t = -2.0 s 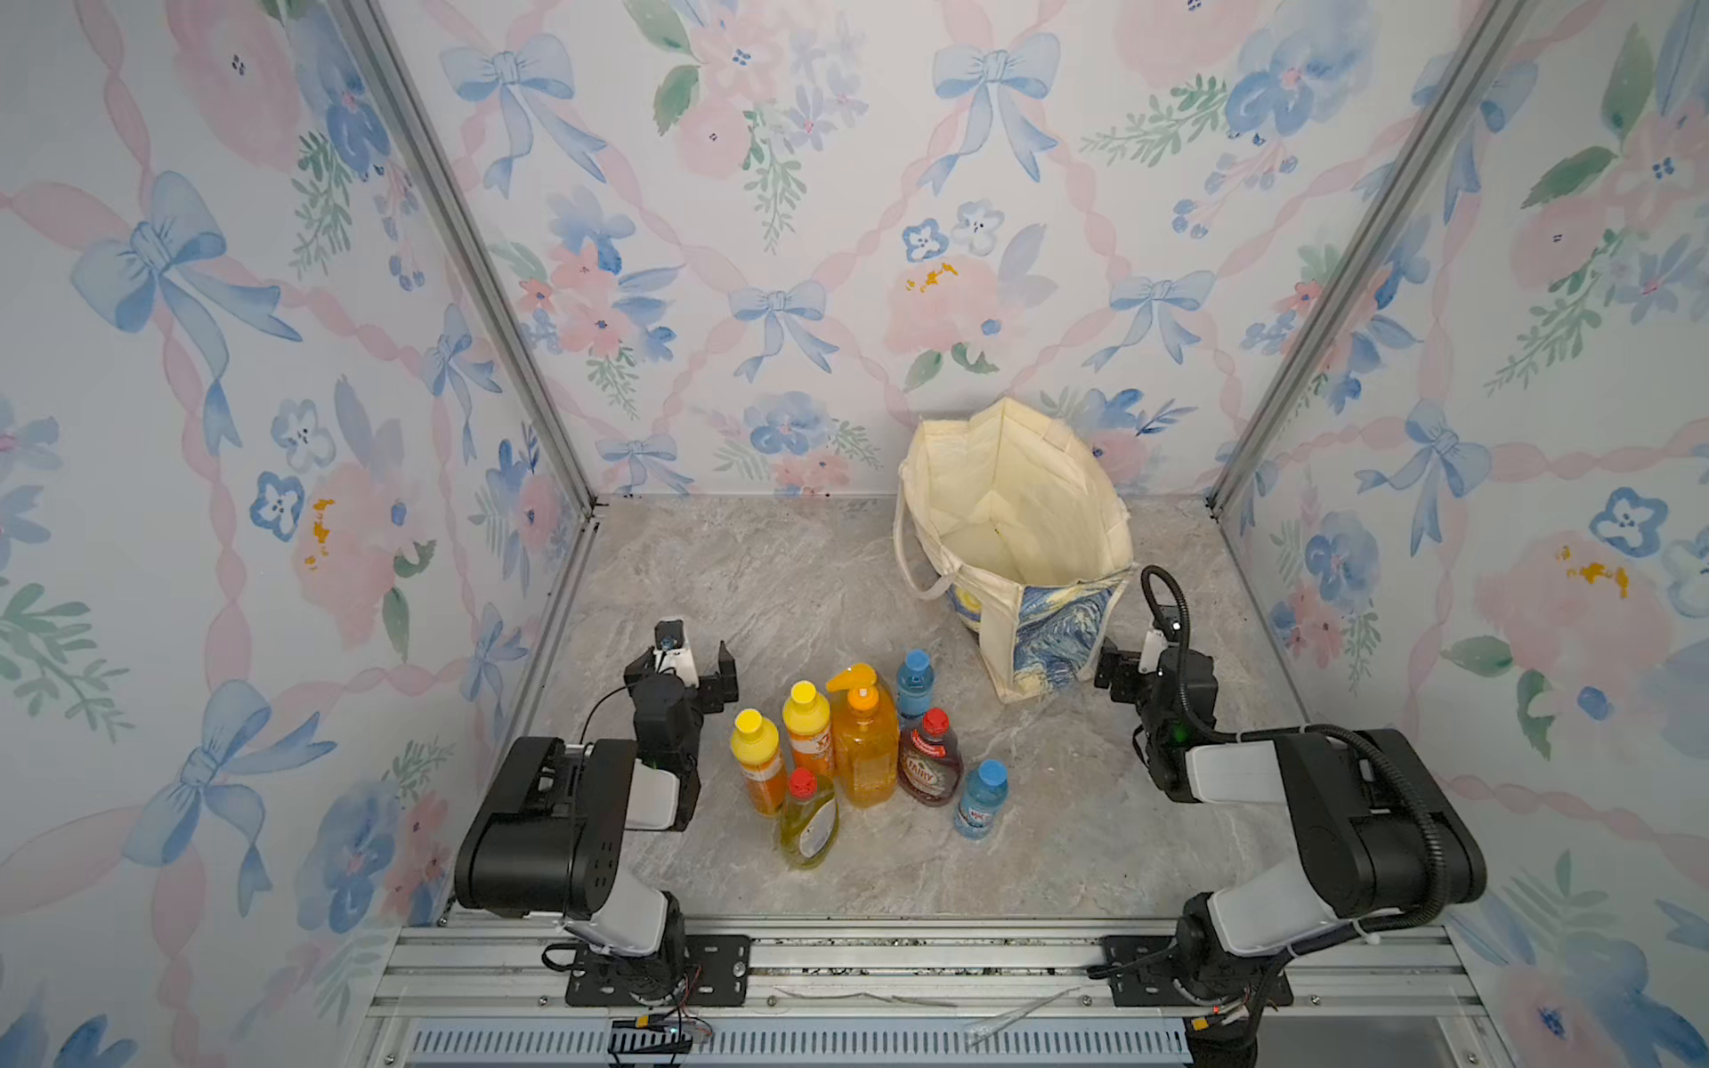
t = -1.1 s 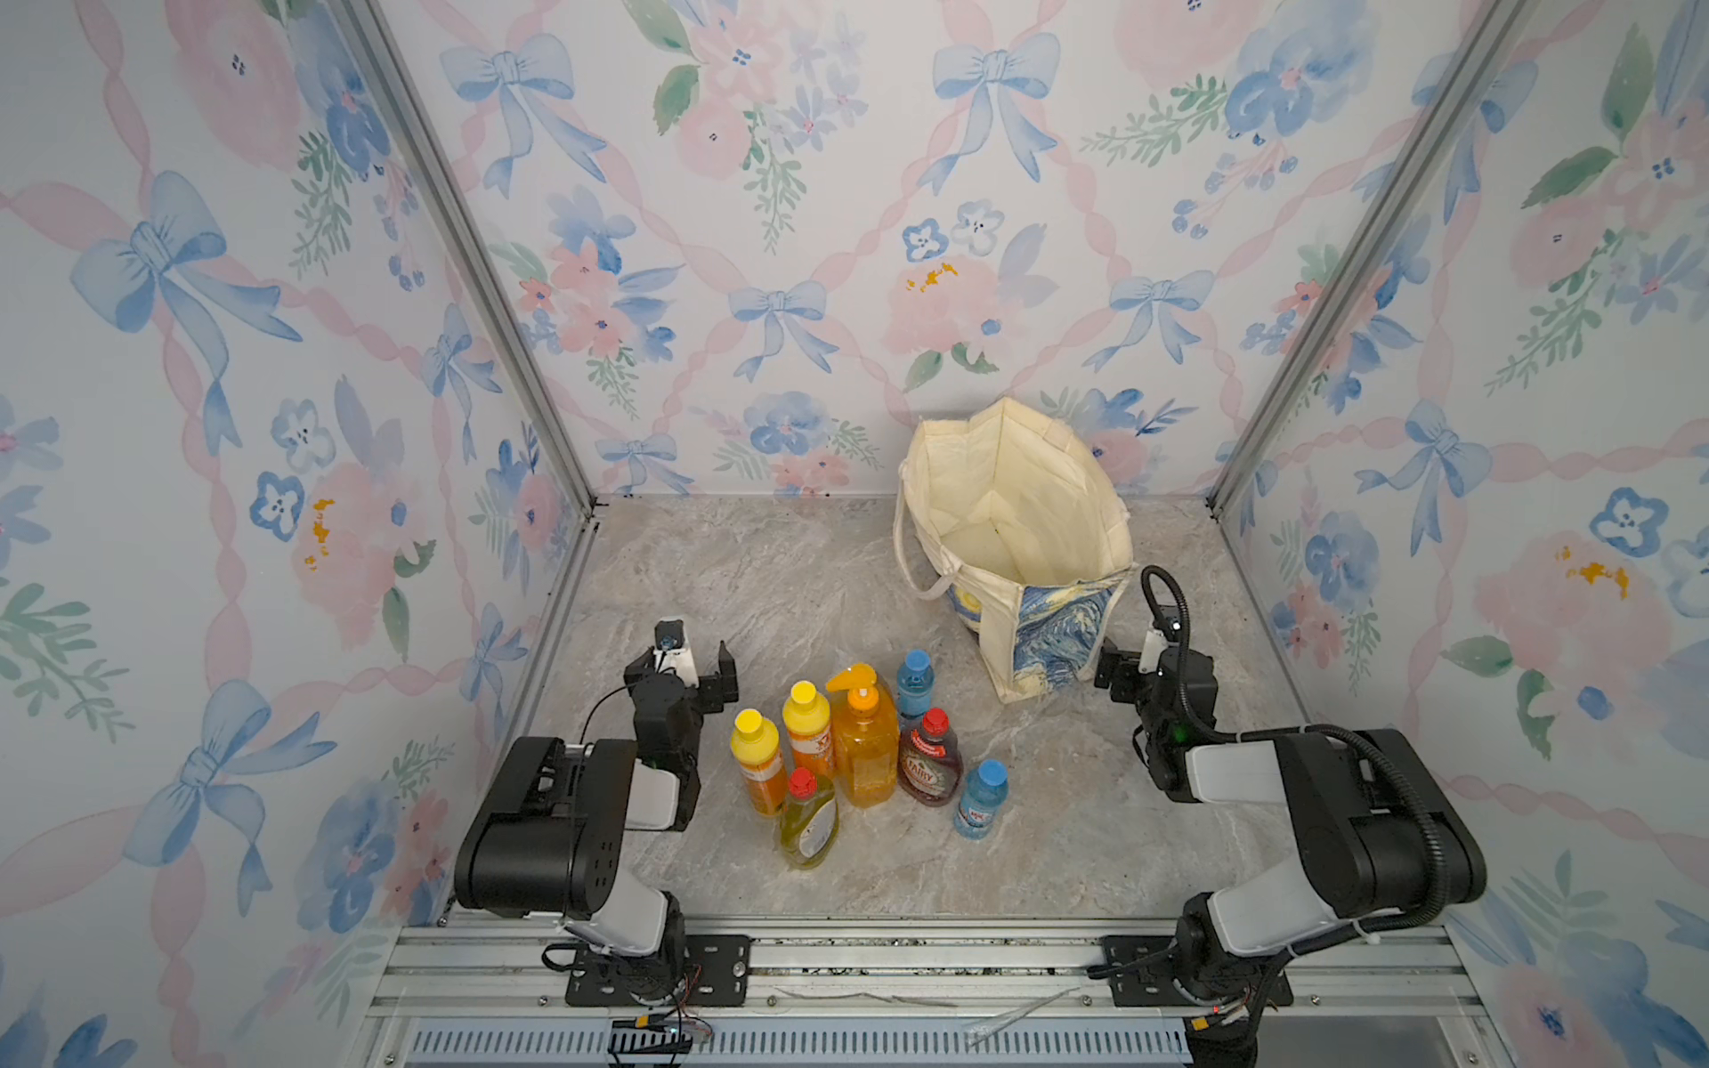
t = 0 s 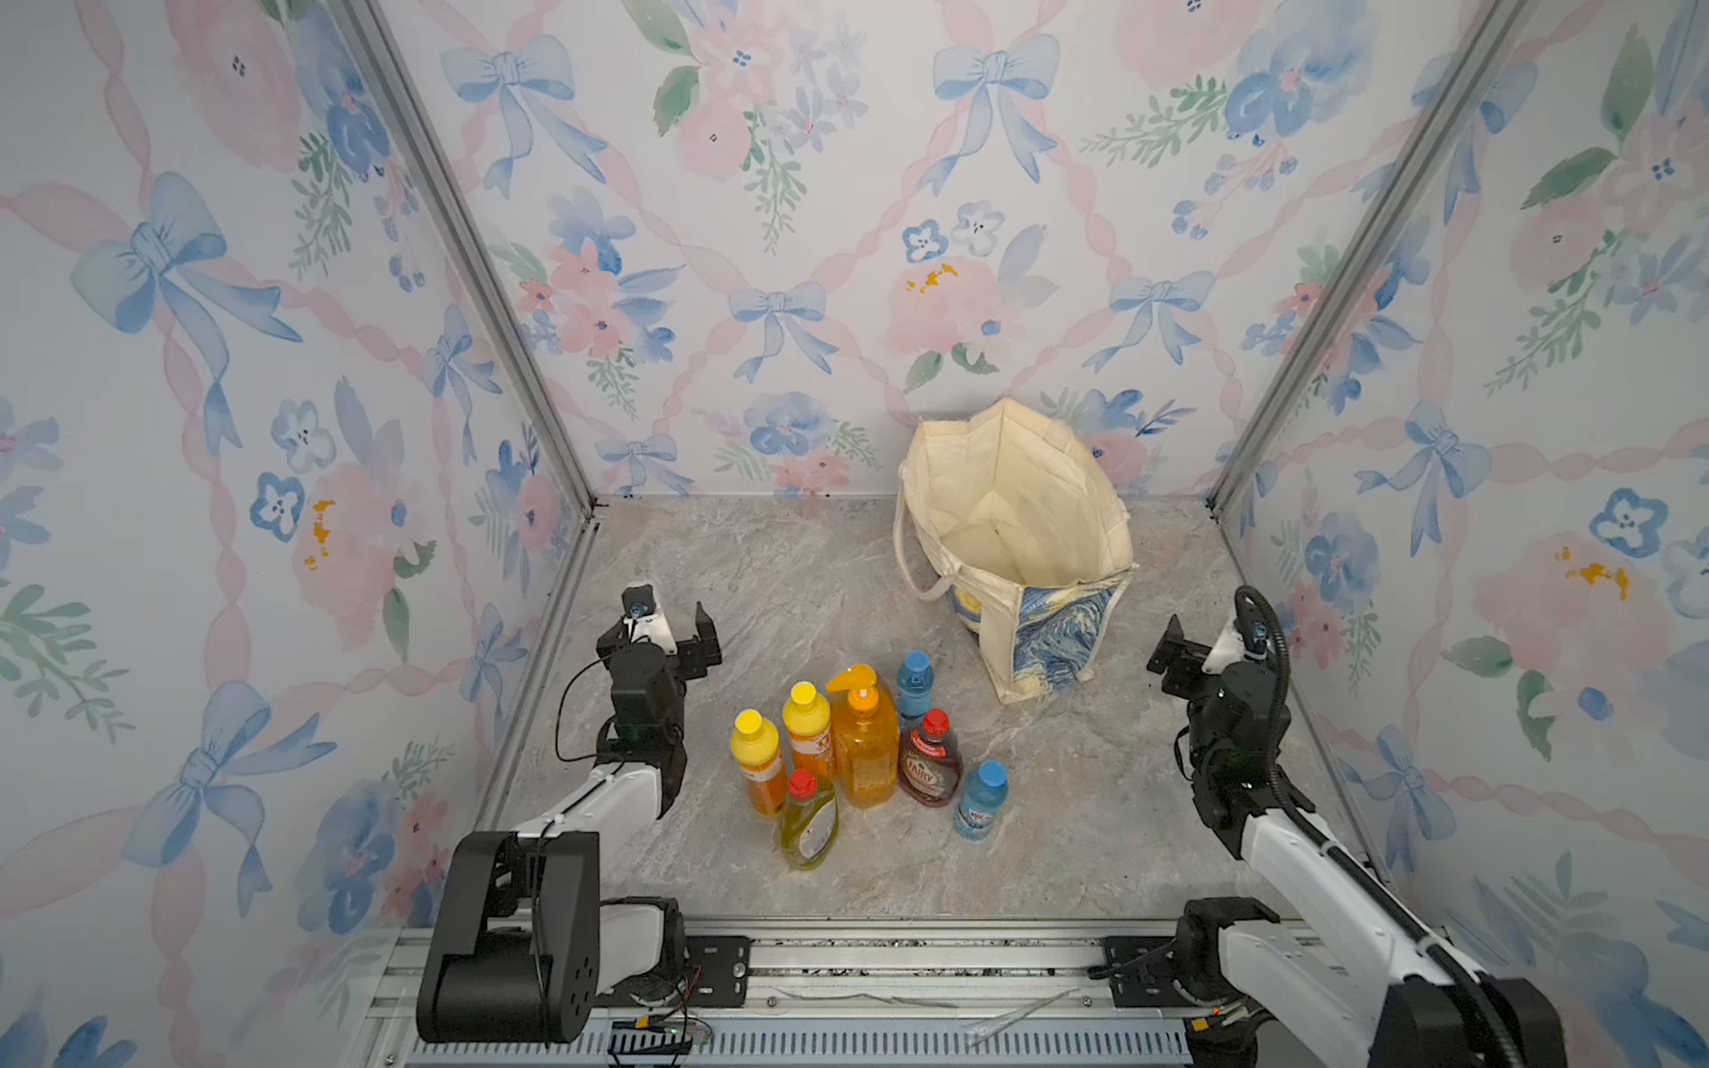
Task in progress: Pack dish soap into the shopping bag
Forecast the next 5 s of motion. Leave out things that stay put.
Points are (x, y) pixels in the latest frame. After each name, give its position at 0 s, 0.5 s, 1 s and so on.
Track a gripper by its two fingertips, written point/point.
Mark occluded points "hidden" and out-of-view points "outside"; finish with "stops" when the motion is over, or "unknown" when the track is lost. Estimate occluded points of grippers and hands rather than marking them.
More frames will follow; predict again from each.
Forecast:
cream shopping bag: (1015, 545) (1015, 545) (1015, 545) (1015, 545) (1015, 545) (1015, 549) (1010, 563) (1003, 577) stops
robot's left gripper: (631, 619)/(700, 608) (626, 562)/(697, 546) (730, 497)/(797, 488) (846, 416)/(907, 411) (895, 454)/(933, 453) (916, 462)/(918, 462) (914, 493)/(917, 493) (874, 531)/(899, 525) (833, 518)/(903, 507) (755, 516)/(831, 502) (703, 549)/(778, 527)
robot's right gripper: (1173, 620)/(1247, 641) (1236, 601)/(1314, 641) (1185, 556)/(1264, 594) (1122, 545)/(1199, 572) (1104, 534)/(1178, 554) (1107, 547)/(1154, 556) (1108, 537)/(1137, 540) (1086, 535)/(1129, 536) (1093, 519)/(1171, 519) (1064, 555)/(1140, 540) (1002, 680)/(1062, 642)

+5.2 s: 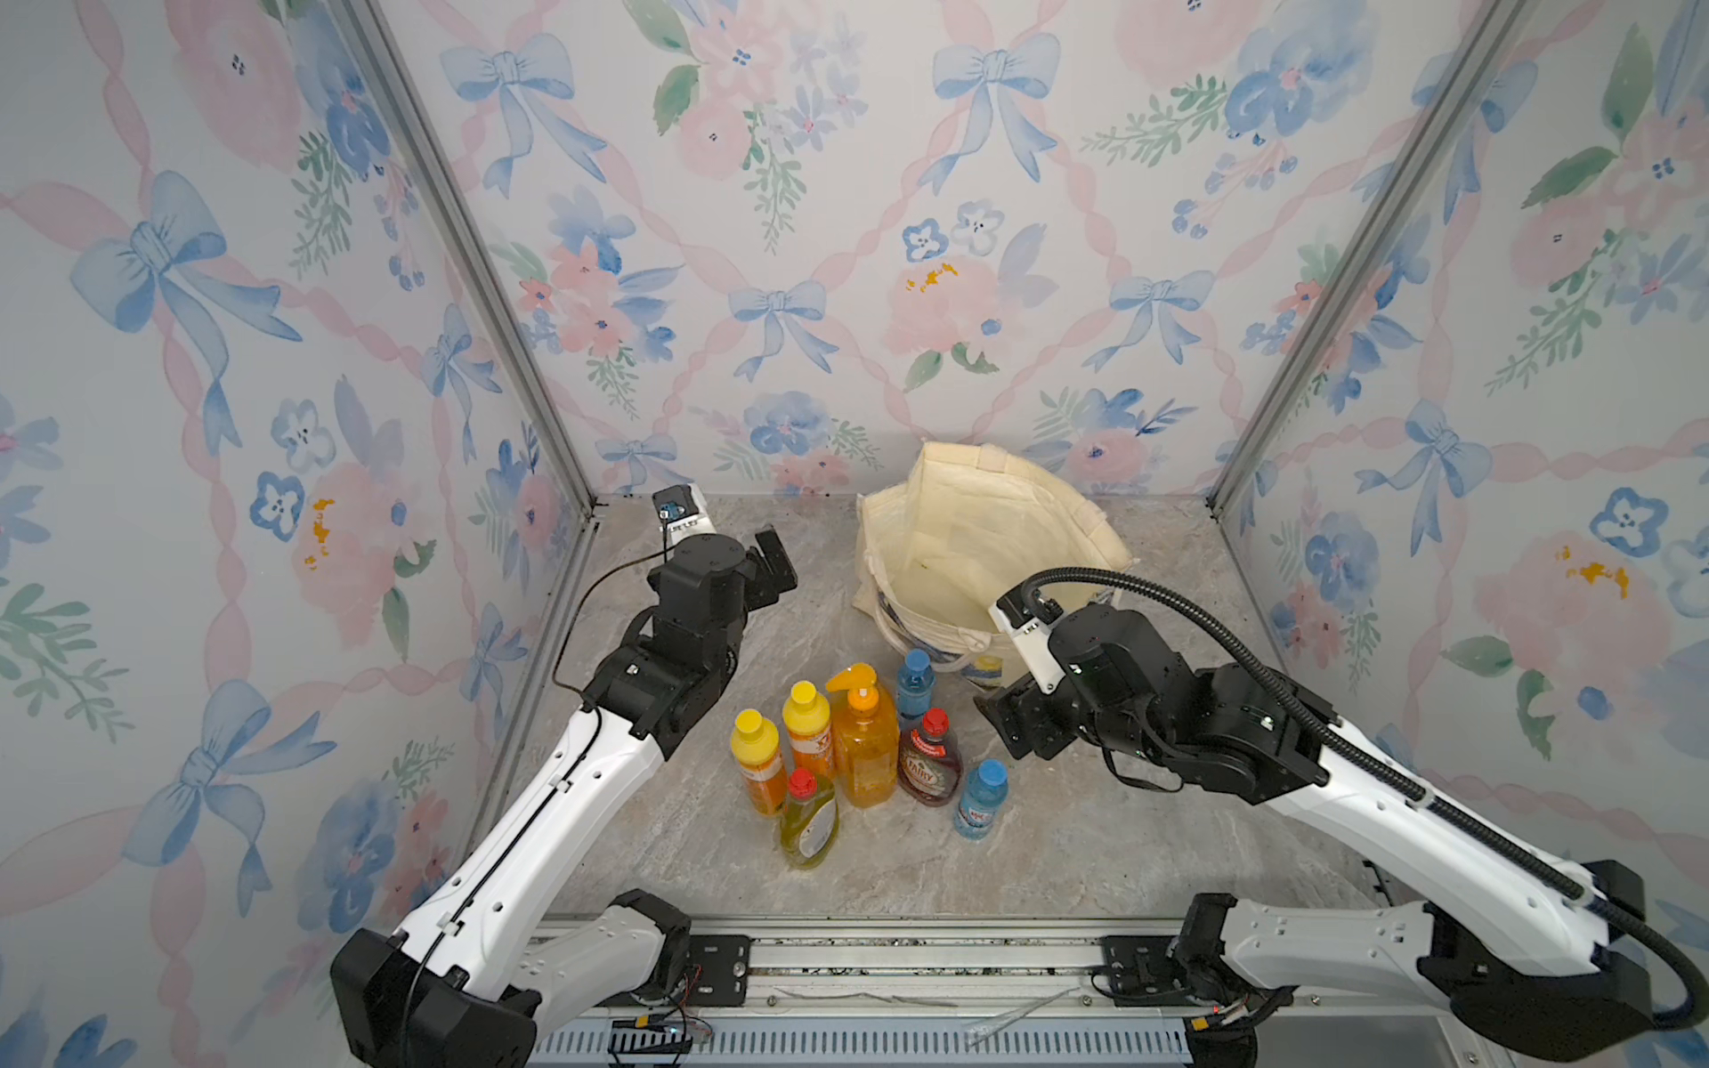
small blue bottle: (980, 798) (980, 798) (977, 798) (977, 798) (980, 802) (988, 797) (1027, 692) (1014, 554) (943, 518) (932, 525) (925, 543)
robot's left gripper: (697, 555)/(771, 530) (689, 556)/(763, 529) (691, 556)/(764, 529) (696, 555)/(769, 530) (700, 556)/(772, 531) (704, 557)/(776, 533) (706, 548)/(778, 523) (724, 542)/(796, 522) (793, 536)/(859, 525) (839, 546)/(895, 545) (846, 550)/(888, 550)
robot's right gripper: (978, 701)/(1034, 660) (969, 759)/(1017, 723) (966, 799)/(1003, 774) (967, 789)/(997, 770) (969, 782)/(992, 767) (979, 775)/(992, 766) (1034, 662)/(1050, 652) (1026, 498)/(1043, 491) (937, 487)/(951, 482) (935, 496)/(948, 493) (924, 518)/(936, 516)

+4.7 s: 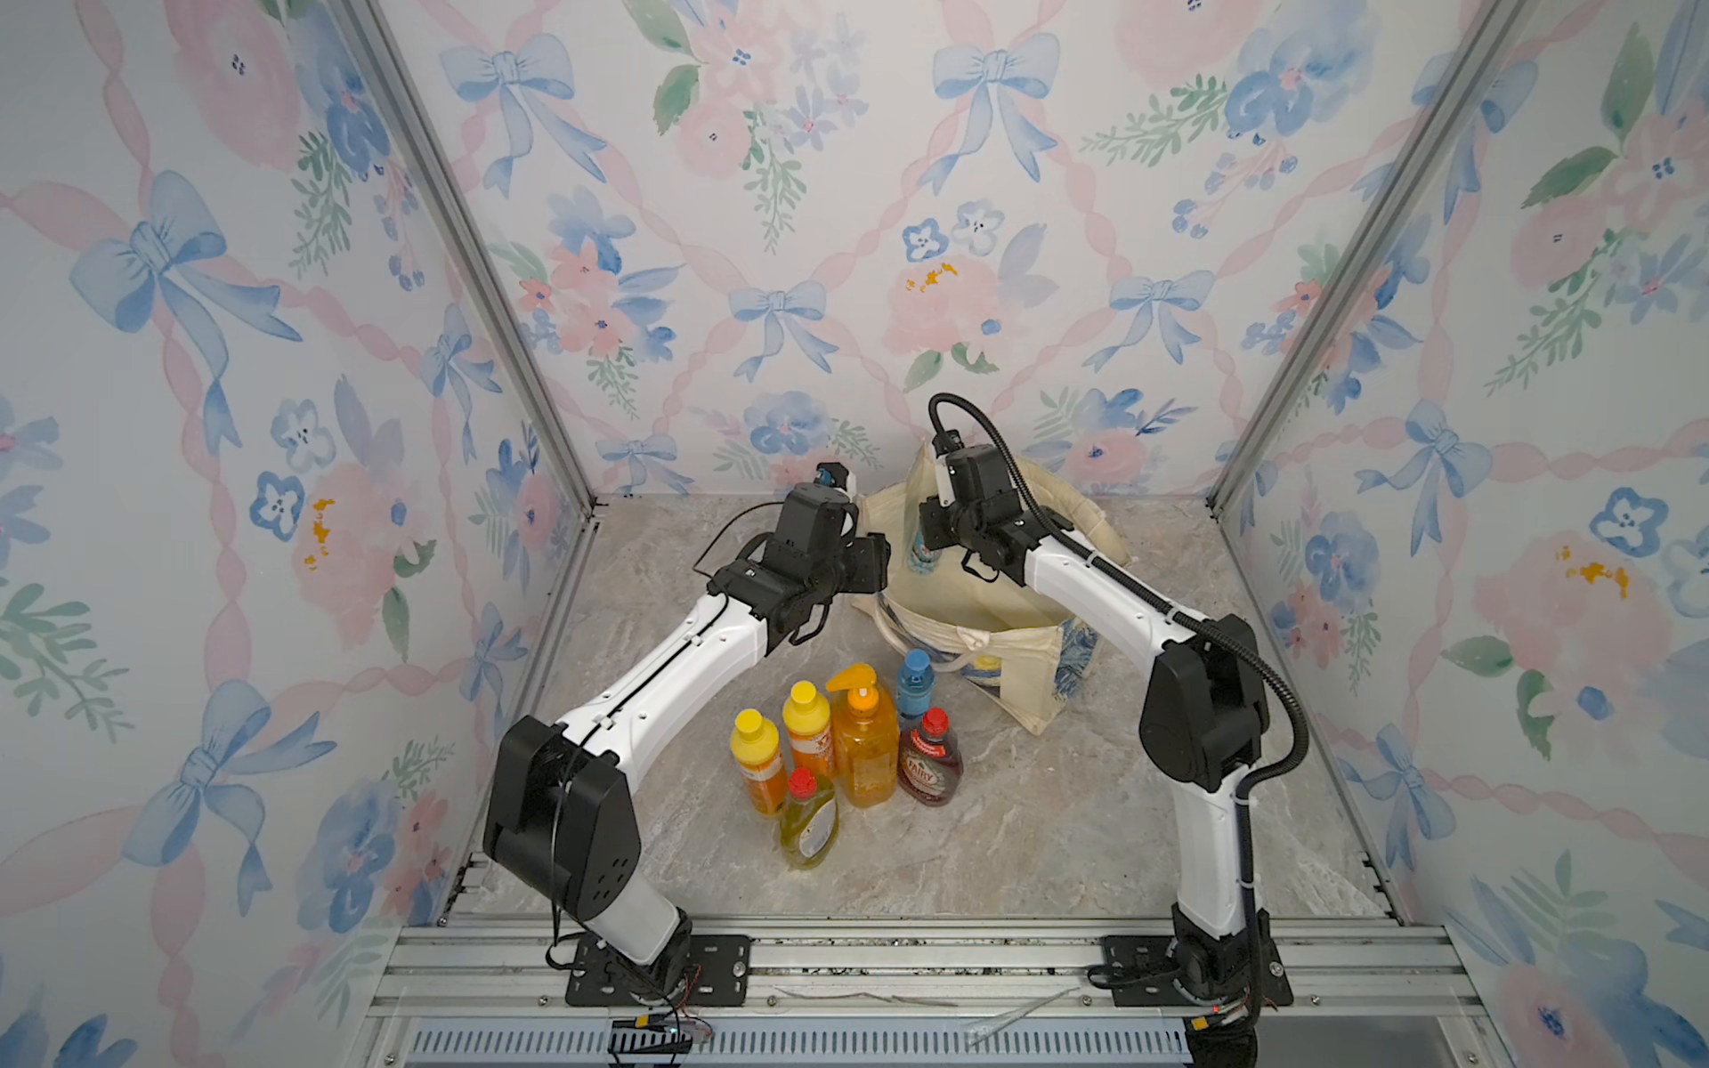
robot's right gripper: (928, 508)/(941, 505) (923, 519)/(935, 517) (914, 521)/(939, 516) (910, 515)/(952, 506) (917, 487)/(966, 477) (955, 495)/(1009, 477) (944, 710)/(985, 672) (925, 759)/(962, 720) (913, 762)/(946, 728) stops

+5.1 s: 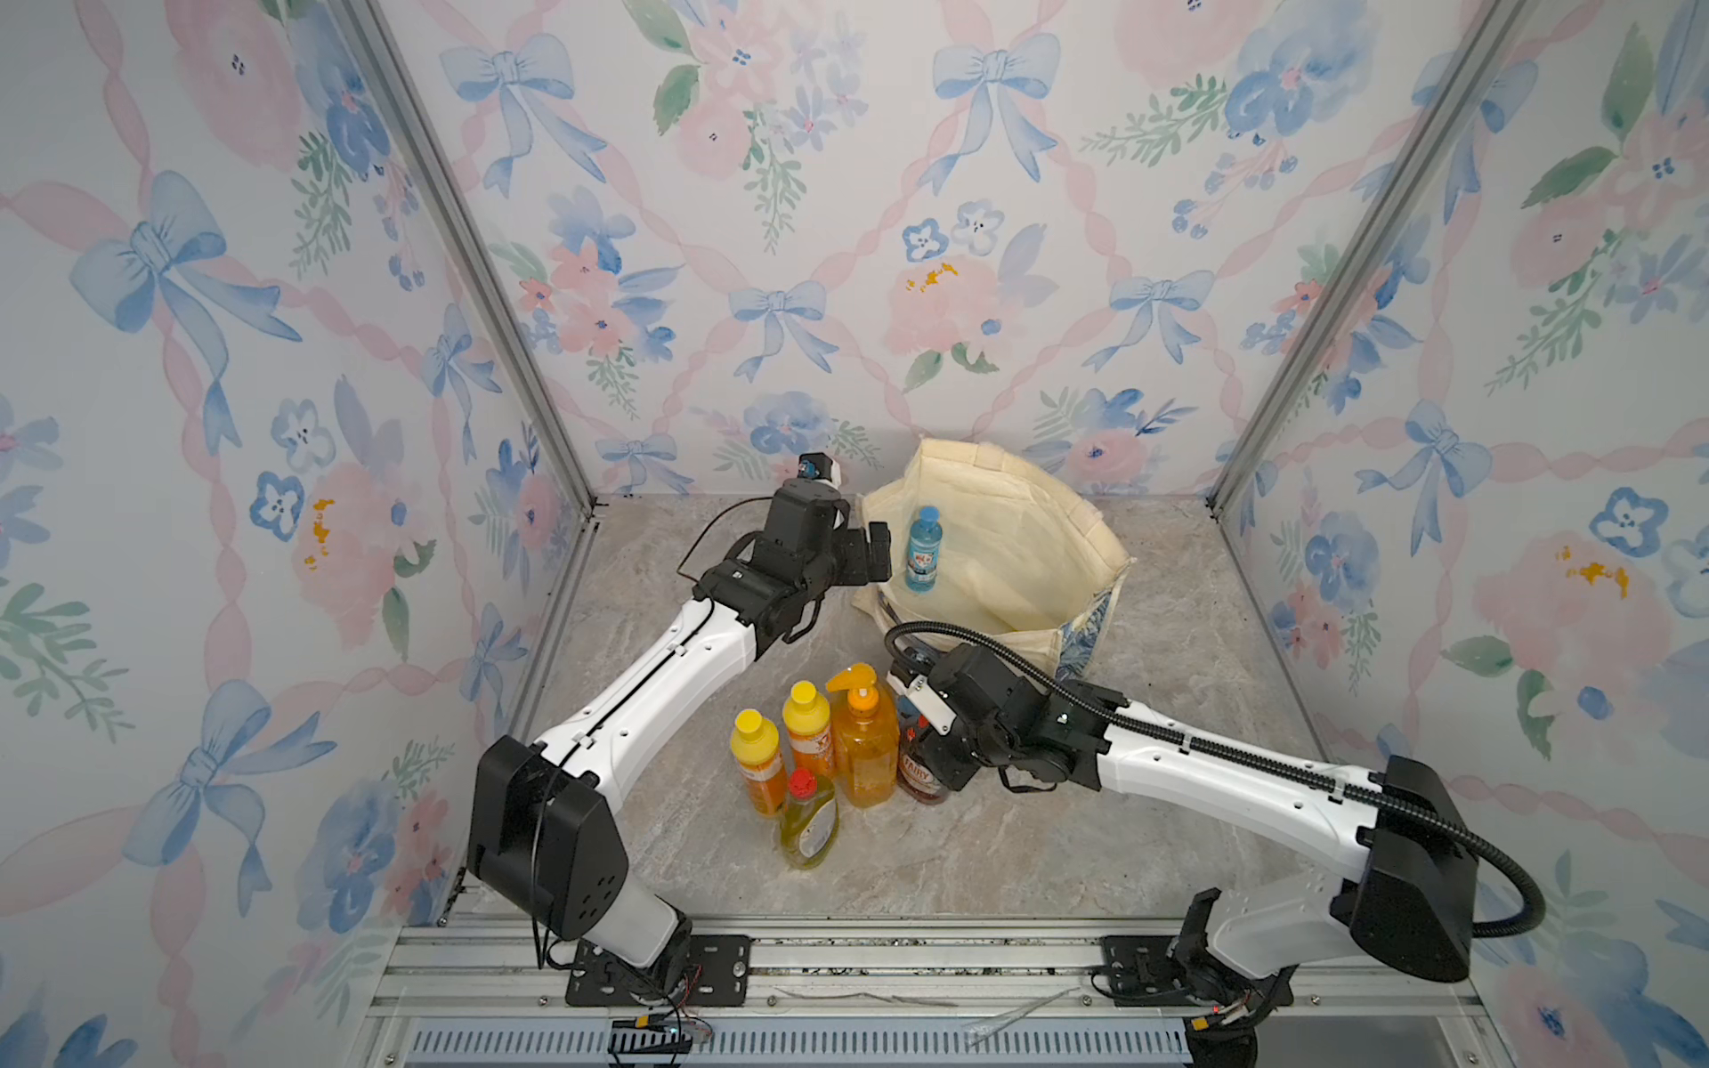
red dish soap bottle: (929, 758) (975, 693) (1022, 627) (1027, 576) (971, 547) (931, 561) (915, 563) stops
robot's left gripper: (820, 539)/(888, 537) (820, 538)/(888, 536) (822, 535)/(890, 533) (831, 537)/(884, 535) (837, 538)/(884, 537) (849, 542)/(884, 542) (858, 544)/(884, 544) (859, 544)/(884, 545) (860, 544)/(888, 544) (846, 541)/(900, 541) (844, 540)/(901, 541)
robot's right gripper: (912, 751)/(935, 727) (948, 760)/(971, 735) (988, 670)/(1015, 642) (1016, 525)/(1050, 503) (944, 516)/(971, 502) (917, 547)/(942, 537) (899, 547)/(922, 538) stops

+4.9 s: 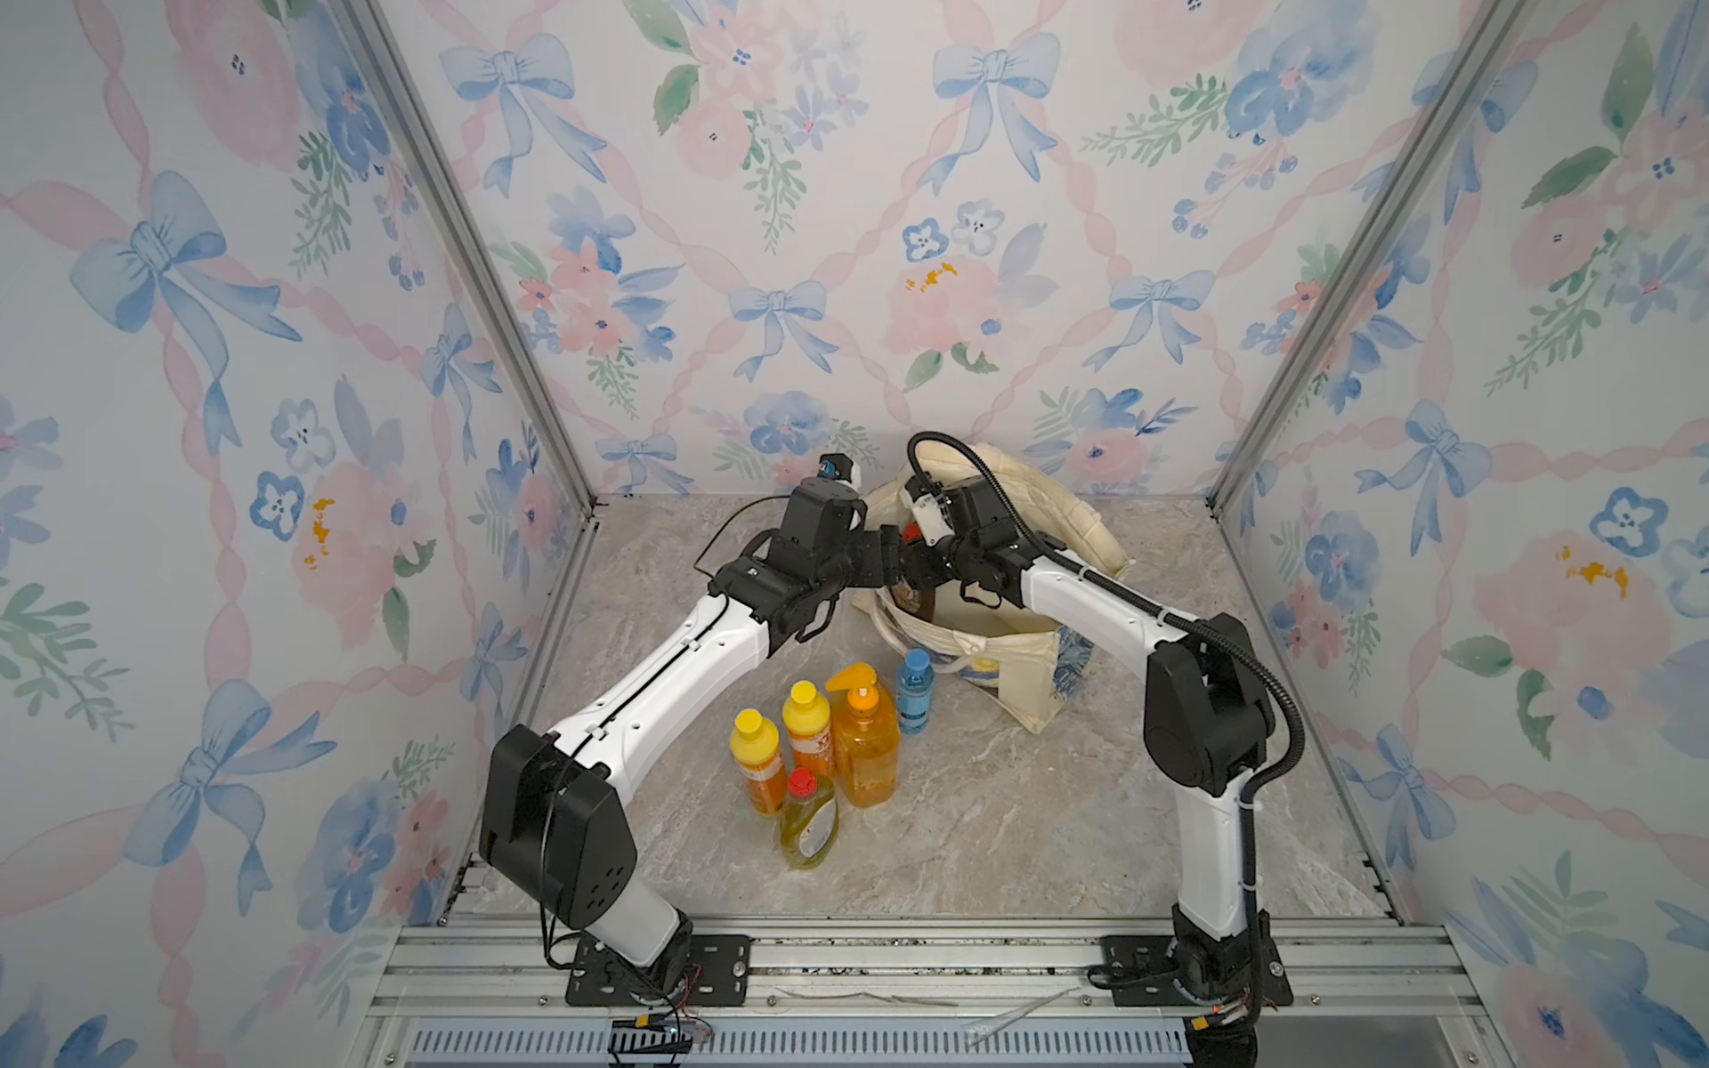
small blue bottle: (913, 692) (913, 692) (913, 692) (913, 692) (913, 692) (913, 692) (913, 692) (913, 692) (913, 694) (949, 699) (1008, 673)
robot's left gripper: (844, 540)/(901, 541) (844, 540)/(901, 541) (842, 540)/(901, 541) (829, 537)/(898, 536) (815, 528)/(886, 525) (812, 528)/(883, 524) stops
robot's right gripper: (891, 560)/(918, 548) (889, 531)/(928, 514) (921, 491)/(965, 474) (963, 573)/(1012, 553) (915, 683)/(954, 660) (907, 687)/(942, 670) (895, 674)/(930, 658) (892, 666)/(924, 652) (898, 660)/(914, 653) (920, 665)/(934, 658) (992, 623)/(1007, 614)

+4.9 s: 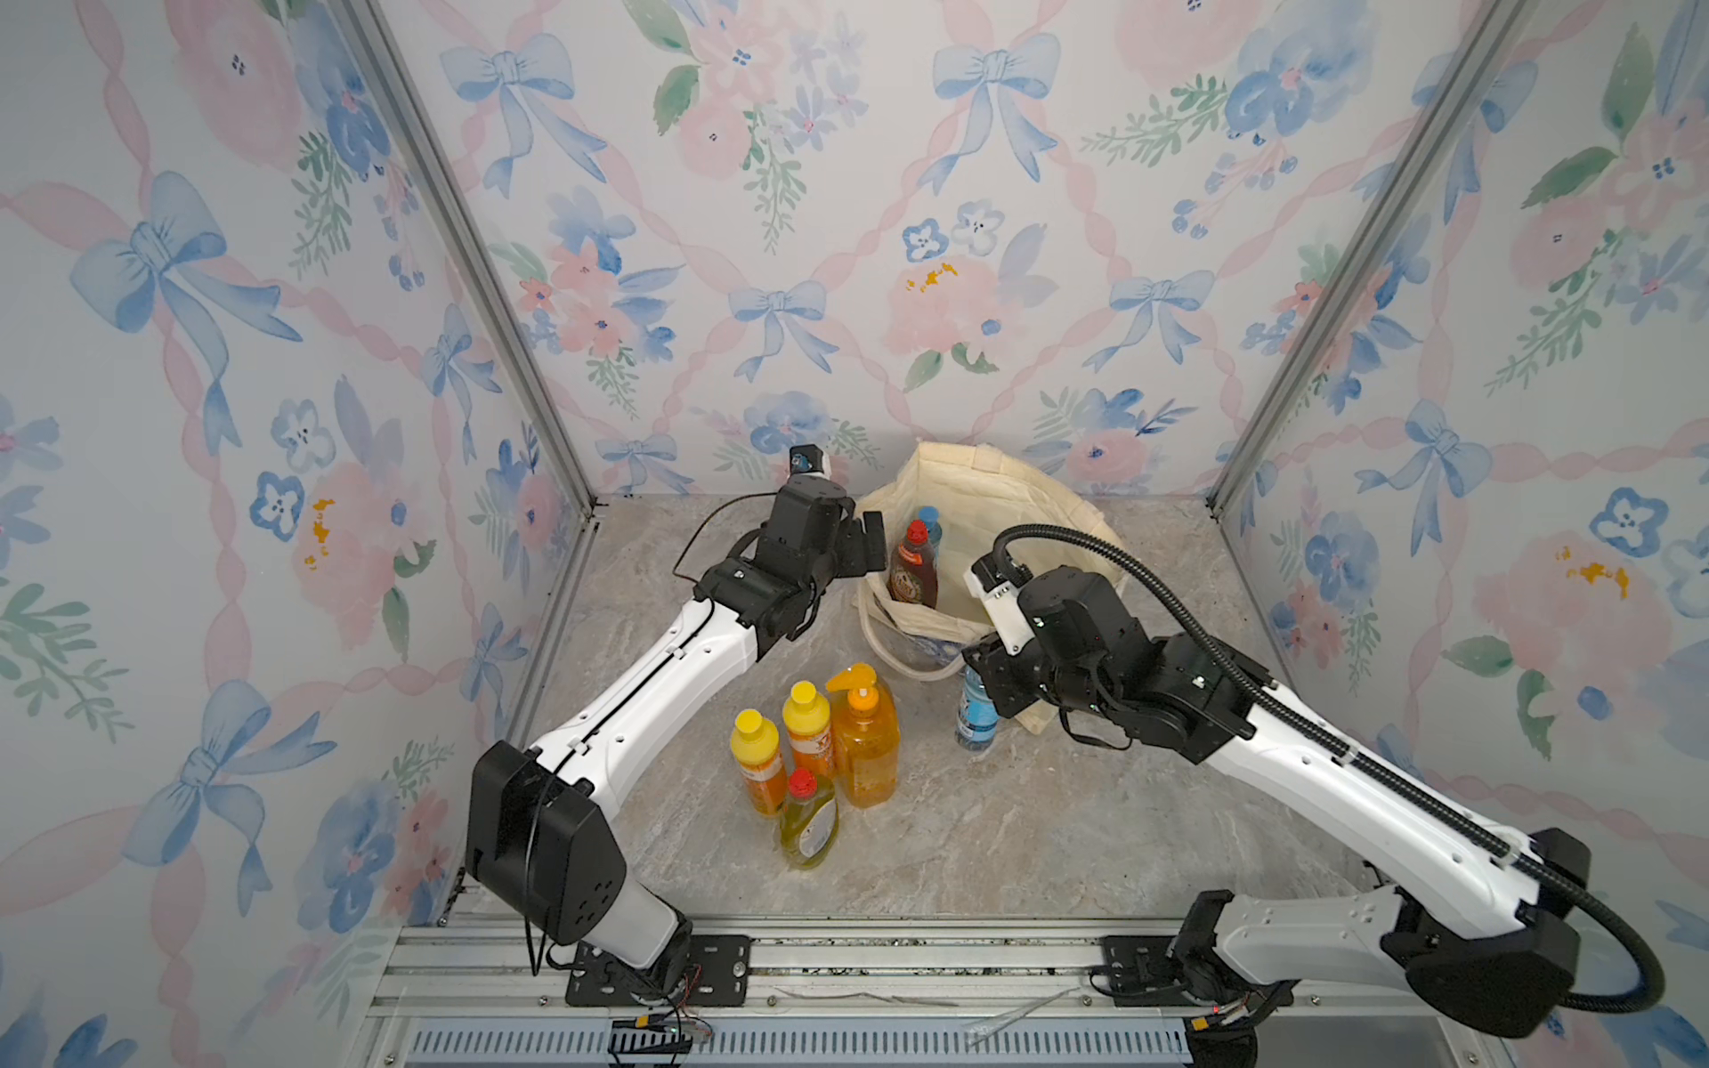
small blue bottle: (980, 702) (1084, 593) (1036, 537) (992, 543) (983, 587) (961, 566) stops
robot's left gripper: (806, 529)/(876, 523) (811, 540)/(874, 537) (835, 548)/(880, 549) (846, 552)/(890, 550) (866, 570)/(896, 569) (867, 582)/(902, 585) stops
robot's right gripper: (969, 651)/(983, 643) (1087, 521)/(1104, 515) (1033, 467)/(1050, 464) (979, 466)/(994, 462) (970, 551)/(983, 547) (956, 519)/(970, 516) (949, 506)/(961, 503) (943, 511)/(955, 509) (941, 516)/(954, 514) (938, 509)/(967, 503) (947, 480)/(980, 473)

